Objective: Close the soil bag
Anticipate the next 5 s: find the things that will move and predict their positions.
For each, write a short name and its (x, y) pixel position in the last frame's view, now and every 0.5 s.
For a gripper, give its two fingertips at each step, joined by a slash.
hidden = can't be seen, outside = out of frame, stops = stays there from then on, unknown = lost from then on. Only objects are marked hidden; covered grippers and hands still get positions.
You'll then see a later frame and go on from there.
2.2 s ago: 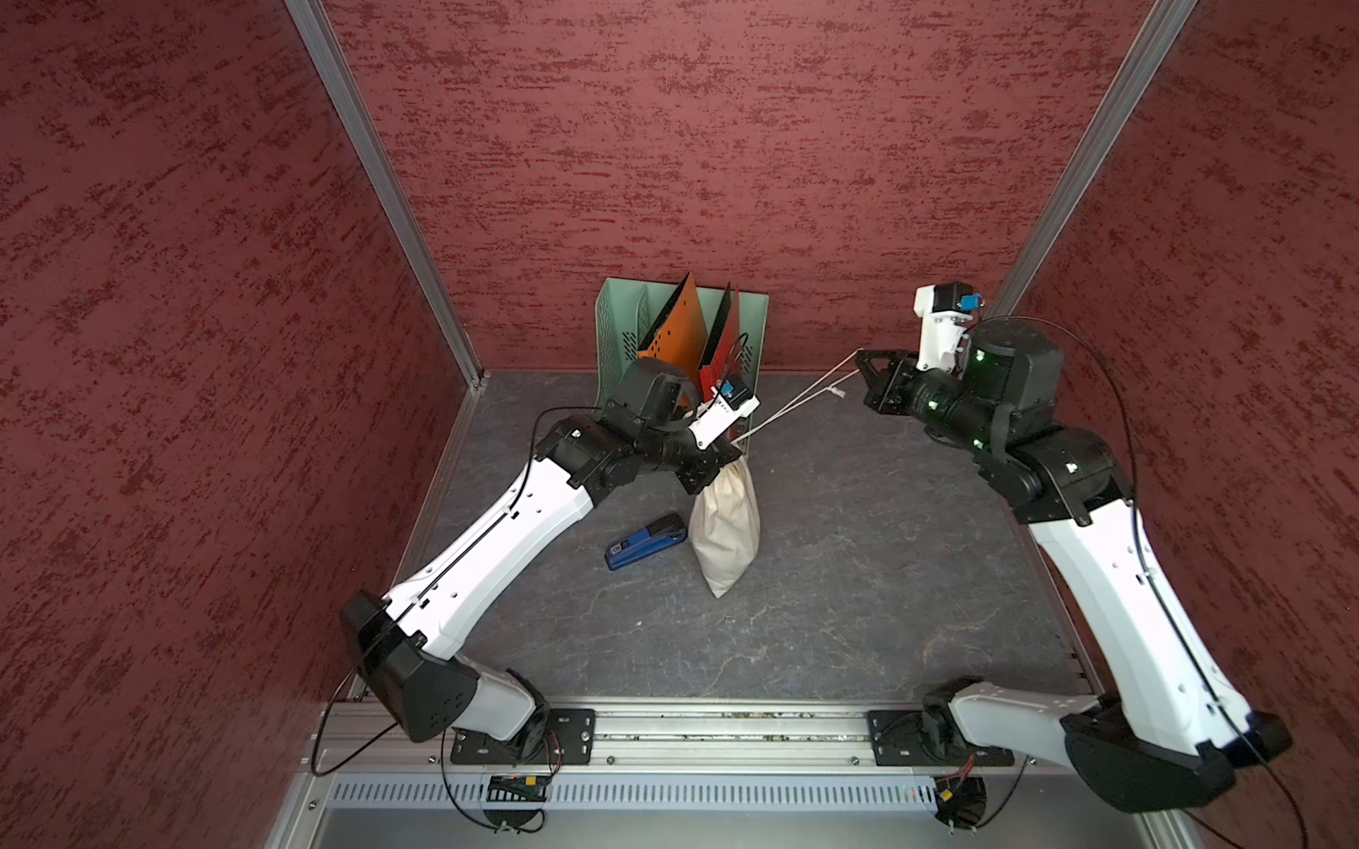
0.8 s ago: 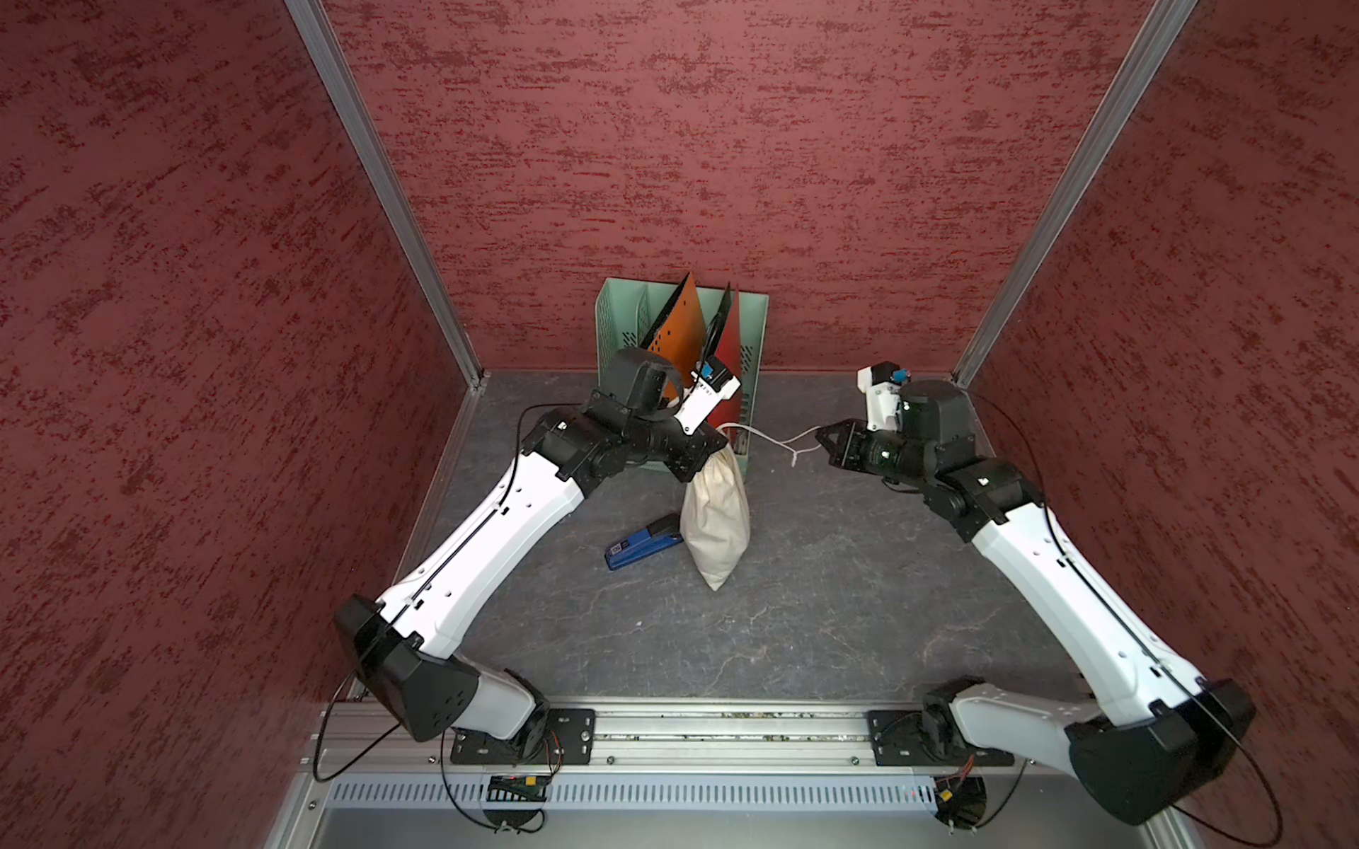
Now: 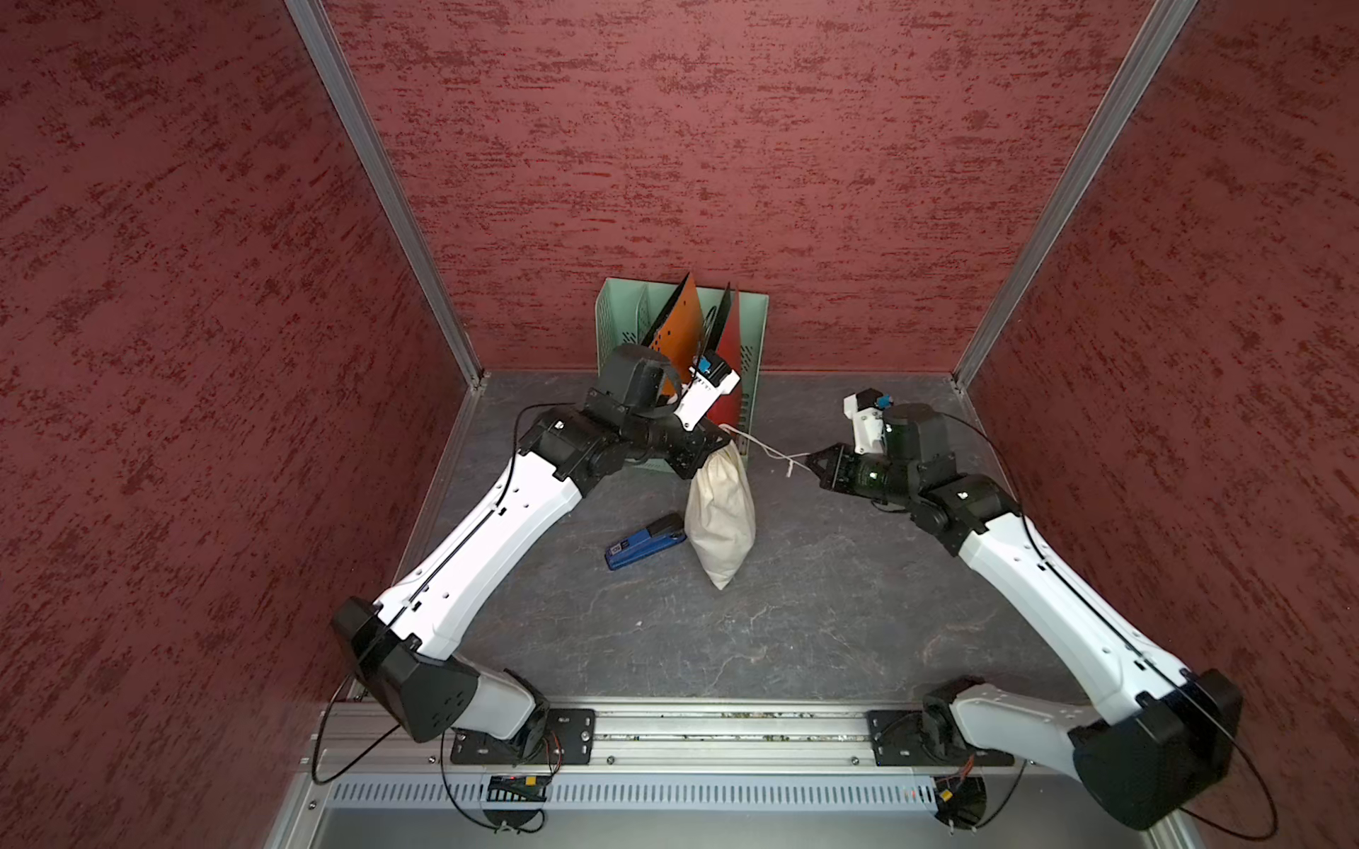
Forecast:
beige cloth drawstring bag: (720, 514) (721, 512) (722, 512) (723, 511) (723, 509) (722, 509) (722, 509) (728, 498) (737, 492) stops
robot's left gripper: (725, 436)/(728, 438) (727, 433)/(730, 436) (728, 433)/(731, 436) (729, 430)/(732, 433) (729, 429)/(732, 432) (727, 427)/(730, 430) (726, 429)/(729, 432) (732, 410)/(735, 411) (748, 399)/(750, 401) (762, 402)/(765, 404) (766, 399)/(768, 400)
robot's right gripper: (805, 462)/(806, 462) (800, 470)/(801, 470) (791, 474)/(791, 474) (774, 481)/(774, 481) (766, 484)/(773, 484) (757, 481)/(787, 480) (775, 475)/(807, 466) (778, 477)/(810, 447) (767, 482)/(796, 439) (746, 478)/(772, 430) (728, 482)/(751, 433)

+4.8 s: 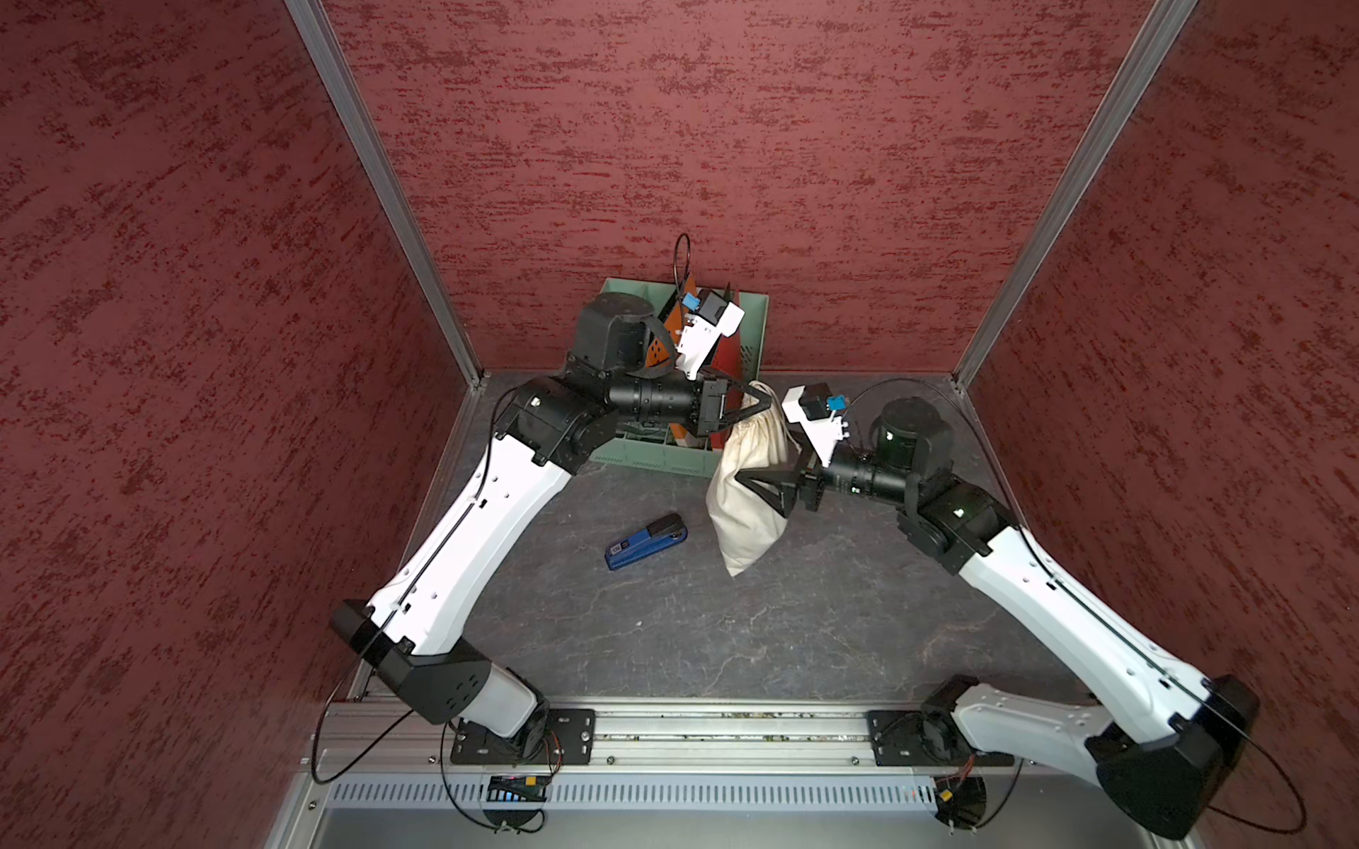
beige cloth drawstring bag: (747, 488) (743, 490) (735, 498) (731, 504) (728, 511) (734, 511) (744, 503) (761, 474) (783, 440) (801, 409) (813, 382)
robot's left gripper: (767, 400)/(770, 402) (760, 390)/(762, 392) (749, 387)/(752, 388) (718, 397)/(721, 397) (713, 403)/(716, 403) (720, 418)/(734, 420) (702, 420)/(743, 424) (683, 404)/(725, 408) (675, 402)/(717, 404) (669, 406)/(713, 408) (654, 404)/(700, 415)
robot's right gripper: (734, 477)/(758, 428) (719, 494)/(737, 444) (719, 471)/(719, 470) (712, 475)/(712, 474) (708, 472)/(709, 471) (712, 475)/(713, 474) (727, 465)/(727, 464) (755, 440)/(756, 439) (787, 397)/(788, 397) (808, 369)/(810, 369) (817, 328)/(819, 328)

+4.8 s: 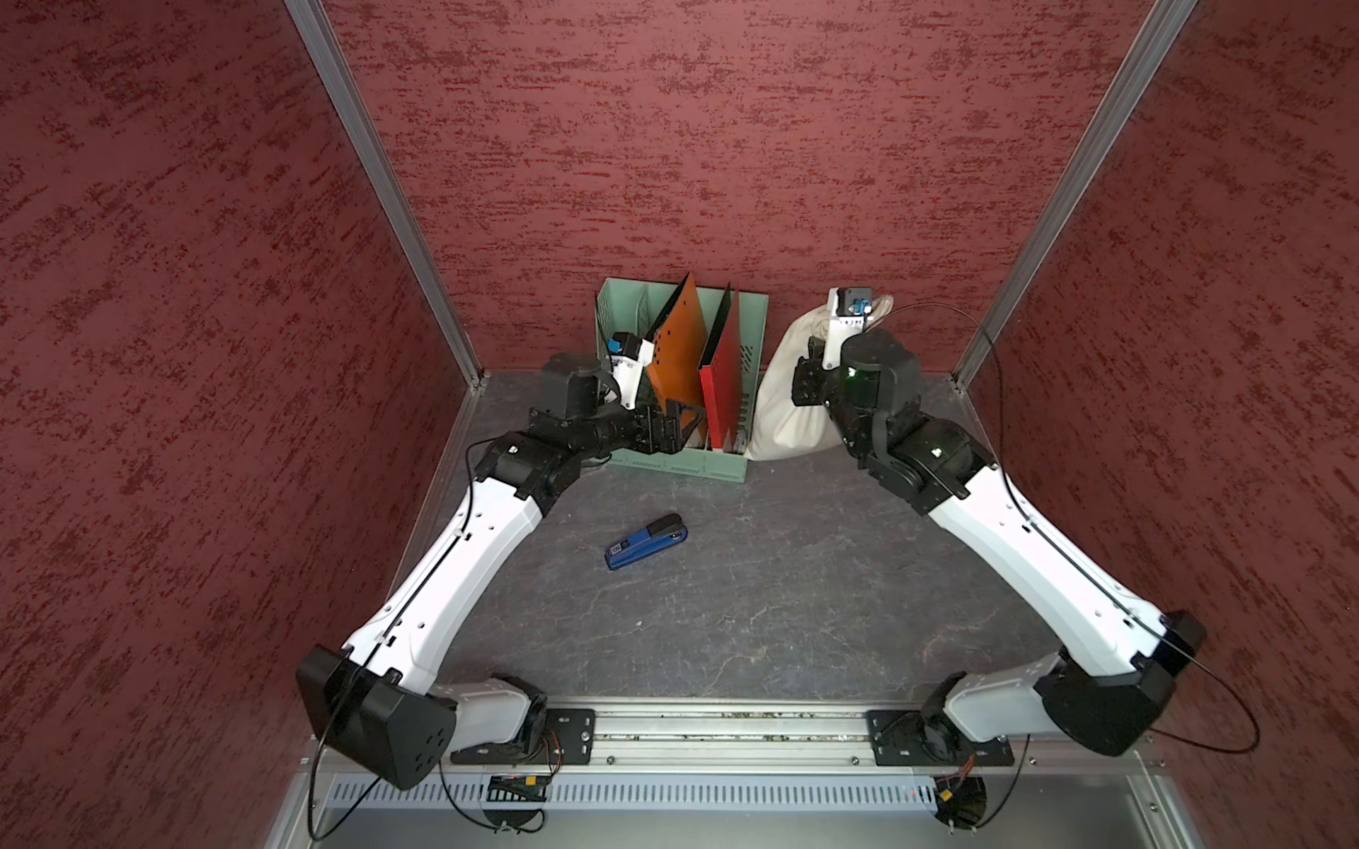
beige cloth drawstring bag: (809, 388) (820, 371) (839, 368) (850, 371) (850, 379) (848, 390) (845, 402) (841, 411) (836, 419) (833, 425) (830, 430)
robot's left gripper: (657, 405)/(703, 414) (647, 409)/(695, 423) (646, 409)/(693, 425) (646, 410)/(694, 426) (646, 411)/(693, 428) (646, 413)/(693, 430) (646, 413)/(693, 430) (650, 415)/(696, 433) (673, 430)/(711, 454) (681, 437)/(716, 461) (690, 443)/(723, 466)
robot's right gripper: (813, 342)/(815, 342) (827, 319)/(829, 320) (856, 318)/(858, 318) (871, 320)/(872, 321) (867, 329)/(869, 330) (868, 336)/(869, 336) (865, 350)/(866, 351) (855, 360)/(857, 361) (854, 368)/(855, 368) (850, 372)/(852, 372) (847, 378)/(848, 379)

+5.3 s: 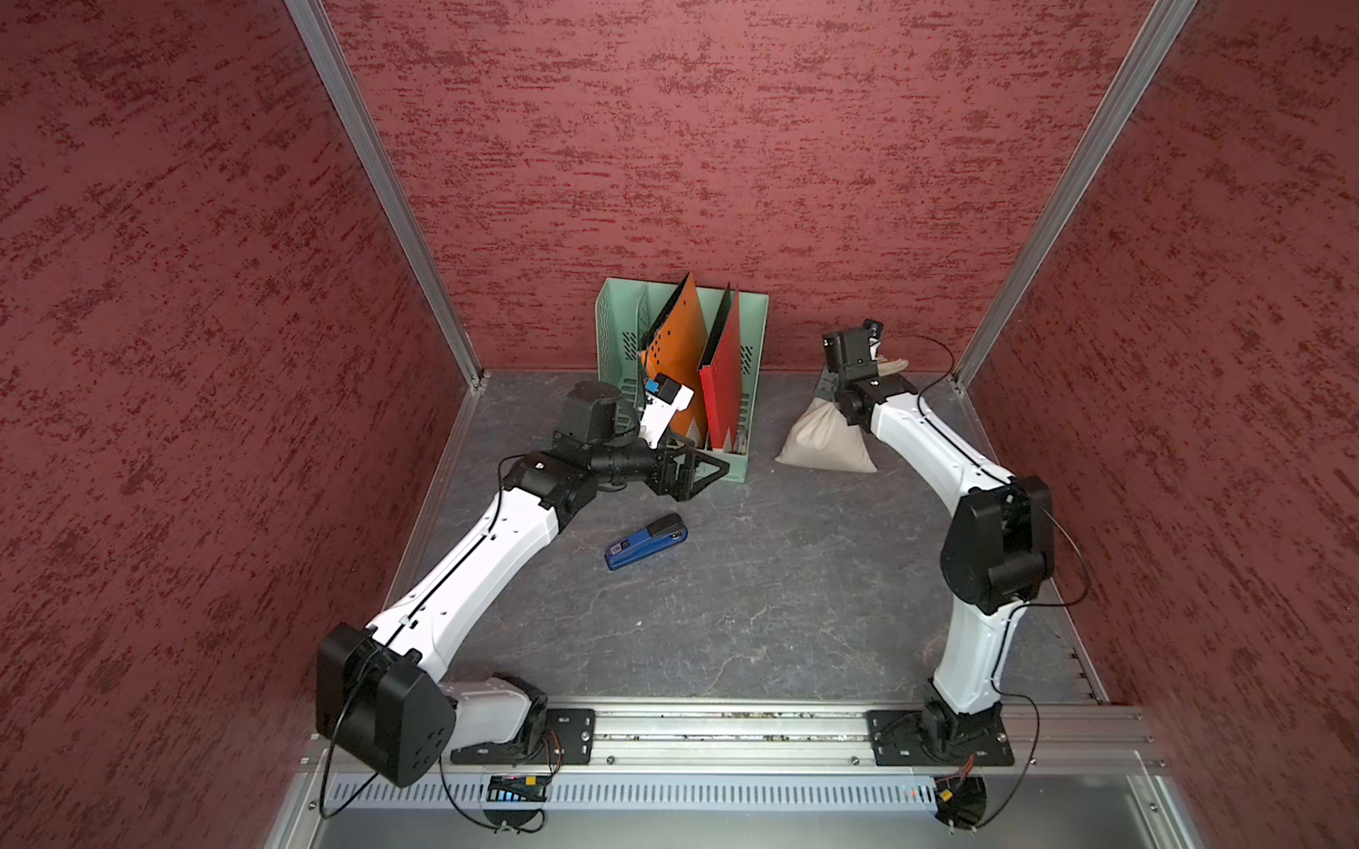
beige cloth drawstring bag: (830, 431) (826, 441) (818, 450) stops
robot's left gripper: (695, 446)/(727, 469) (703, 445)/(735, 469) (713, 452)/(746, 467) (731, 446)/(765, 461) (724, 459)/(759, 477) (726, 460)/(761, 479) (727, 462)/(763, 481) (727, 461)/(762, 482) (723, 468)/(758, 488) (722, 467)/(757, 488) (712, 468)/(746, 489)
robot's right gripper: (847, 380)/(848, 380) (844, 393)/(845, 393) (834, 408)/(835, 408) (821, 425)/(822, 426) (815, 430)/(816, 430) (806, 431)/(824, 435) (797, 430)/(832, 436) (794, 431)/(837, 437) (794, 431)/(839, 437) (793, 424)/(838, 429) (792, 416)/(838, 421)

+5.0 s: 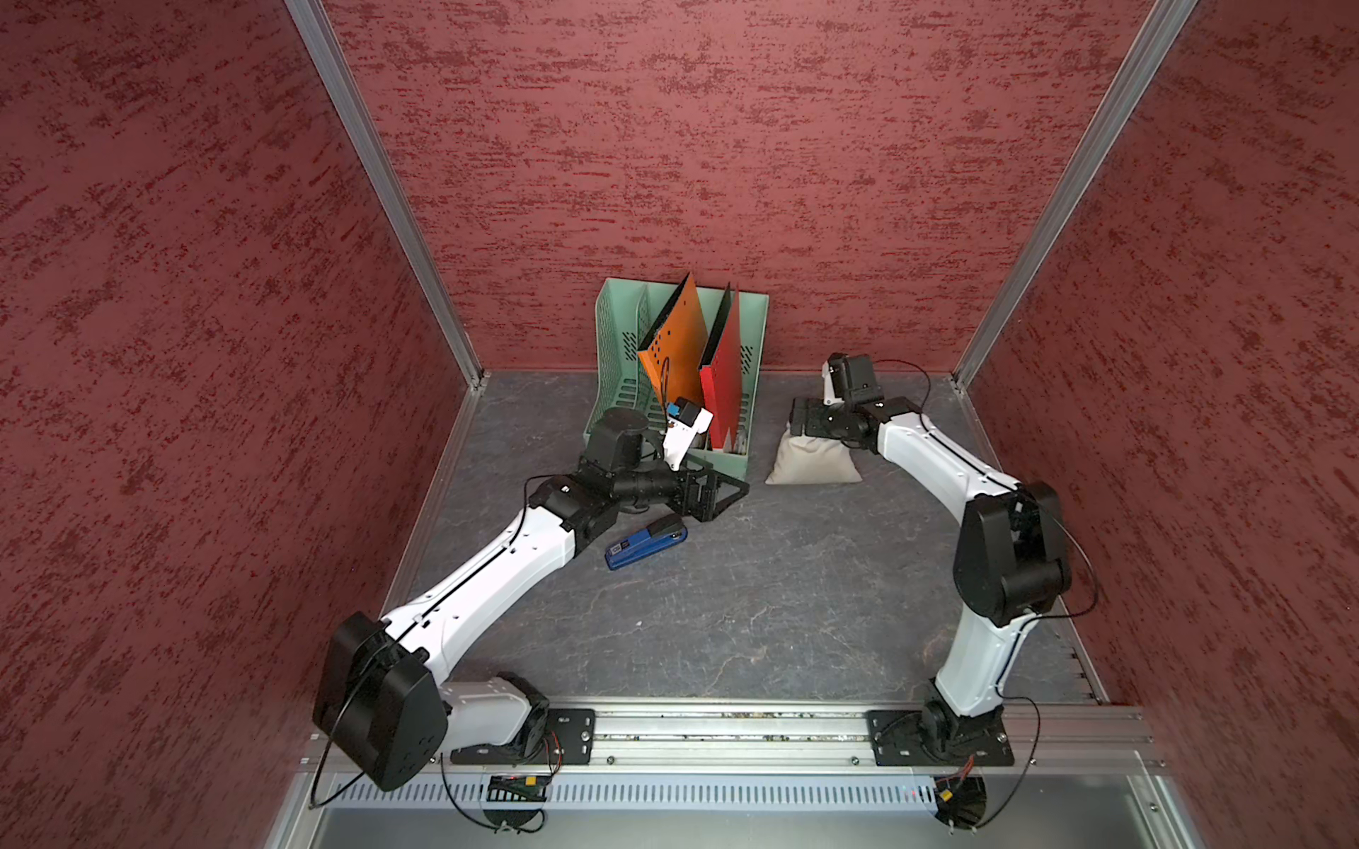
robot's left gripper: (713, 468)/(747, 489) (707, 469)/(741, 491) (700, 466)/(735, 487) (679, 463)/(718, 483) (648, 465)/(692, 481) (615, 470)/(664, 479) (580, 483)/(633, 485) (544, 499)/(598, 492) (522, 507)/(576, 495) (510, 512)/(561, 496) (506, 502)/(556, 489)
robot's right gripper: (792, 417)/(837, 422) (795, 405)/(841, 411) (799, 387)/(846, 393) (807, 370)/(855, 375) (819, 383)/(869, 386) (835, 404)/(887, 404) (848, 425)/(902, 422) (851, 458)/(905, 454) (849, 469)/(903, 465) (854, 472)/(907, 471) (860, 471)/(910, 472)

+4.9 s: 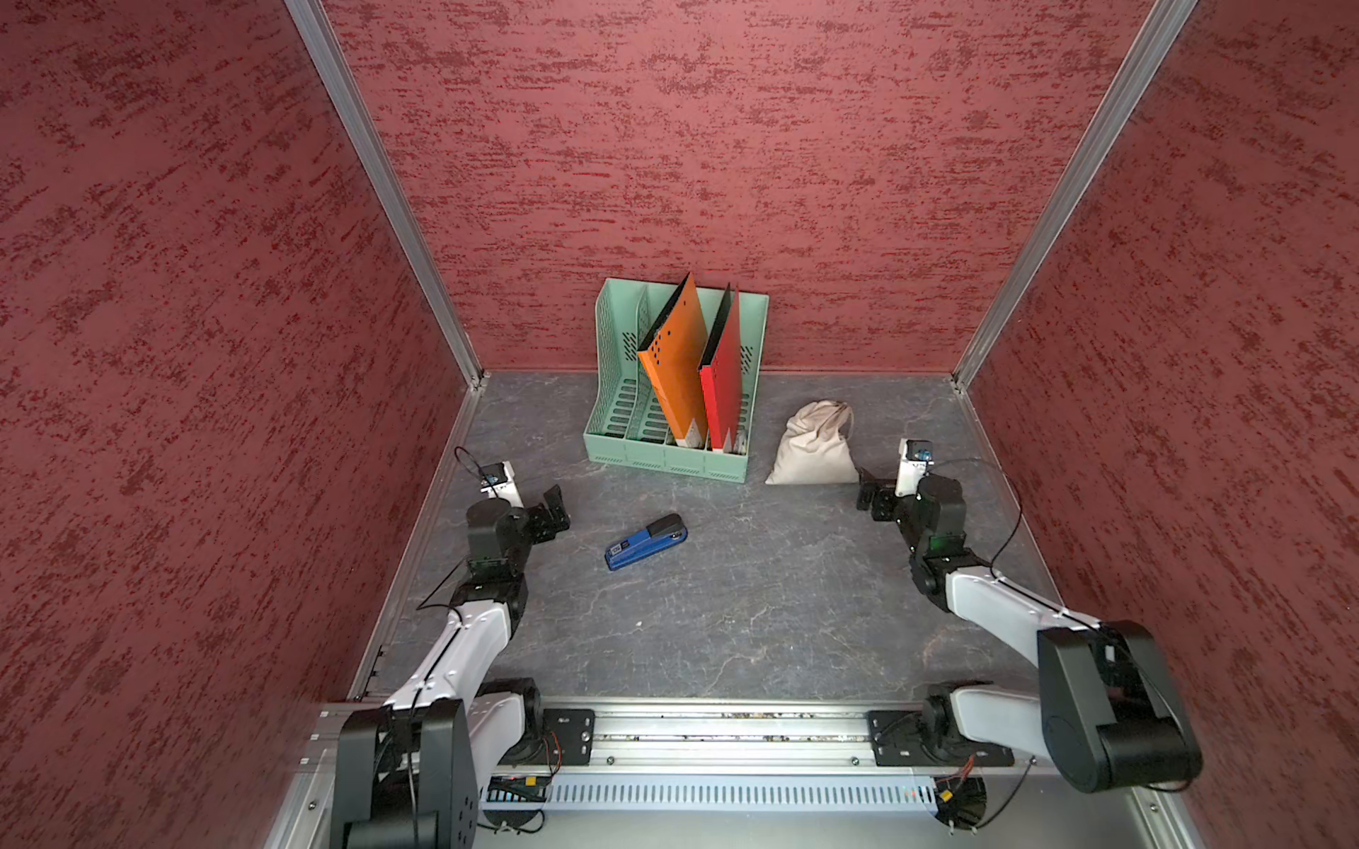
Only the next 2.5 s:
robot's left gripper: (507, 501)/(558, 488) (509, 489)/(558, 479) (517, 477)/(567, 474) (503, 476)/(550, 468) (541, 477)/(588, 476) (538, 475)/(586, 474)

